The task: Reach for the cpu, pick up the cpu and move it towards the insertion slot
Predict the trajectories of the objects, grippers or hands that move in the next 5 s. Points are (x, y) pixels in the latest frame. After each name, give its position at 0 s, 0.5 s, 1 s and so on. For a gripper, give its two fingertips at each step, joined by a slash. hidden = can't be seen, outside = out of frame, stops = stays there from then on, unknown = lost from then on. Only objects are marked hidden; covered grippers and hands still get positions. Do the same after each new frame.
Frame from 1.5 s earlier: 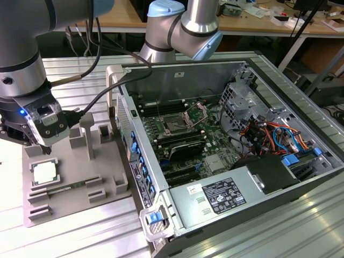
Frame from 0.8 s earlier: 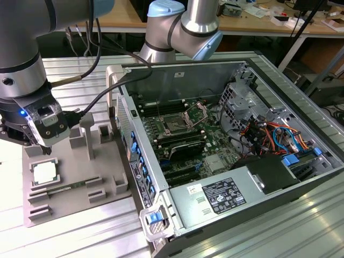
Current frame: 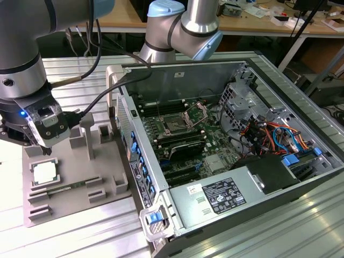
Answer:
gripper: (47, 149)/(47, 149) (47, 149)/(47, 149) (48, 150)/(47, 150) (48, 150)/(47, 150) (48, 150)/(47, 150) (48, 151)/(48, 151) (48, 151)/(48, 151) (49, 154)/(49, 154) stops

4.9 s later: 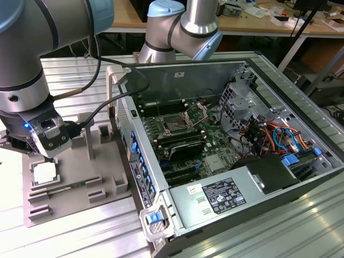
gripper: (49, 156)/(49, 157) (49, 157)/(48, 157) (48, 158)/(48, 158) (48, 159)/(47, 159) (47, 159)/(47, 160) (46, 160)/(46, 160) (45, 161)/(45, 161) (45, 162)/(44, 162) (44, 163)/(44, 163) stops

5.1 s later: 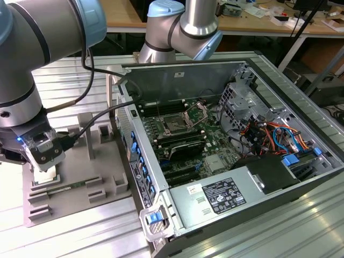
gripper: (44, 166)/(44, 166) (44, 167)/(44, 167) (44, 168)/(44, 168) (46, 168)/(43, 169) (55, 167)/(34, 172) (55, 168)/(35, 173) (55, 169)/(35, 174) (55, 168)/(35, 174) (58, 167)/(31, 174) stops

